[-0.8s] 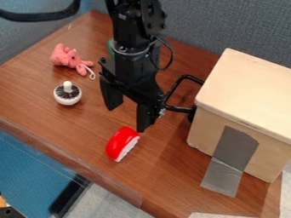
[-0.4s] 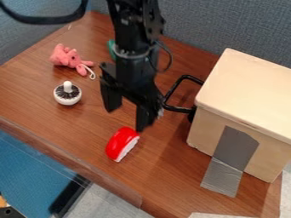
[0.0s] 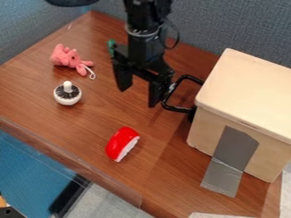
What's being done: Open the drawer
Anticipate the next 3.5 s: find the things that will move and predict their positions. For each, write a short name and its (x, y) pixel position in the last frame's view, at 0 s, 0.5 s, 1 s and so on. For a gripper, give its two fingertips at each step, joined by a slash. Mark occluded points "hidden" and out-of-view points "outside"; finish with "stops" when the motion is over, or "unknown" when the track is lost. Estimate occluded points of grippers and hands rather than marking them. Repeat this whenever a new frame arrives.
red-fronted wooden drawer with black handle: (232, 112) (232, 112) (232, 112) (227, 110) (208, 103) (184, 95) (176, 92) (173, 91)
black robot gripper: (122, 91)/(151, 107) (138, 89)/(166, 103) (150, 93)/(178, 105) (156, 96)/(167, 101) (141, 91)/(147, 93) (116, 82)/(123, 85) (105, 69)/(118, 73) (100, 57)/(118, 64)

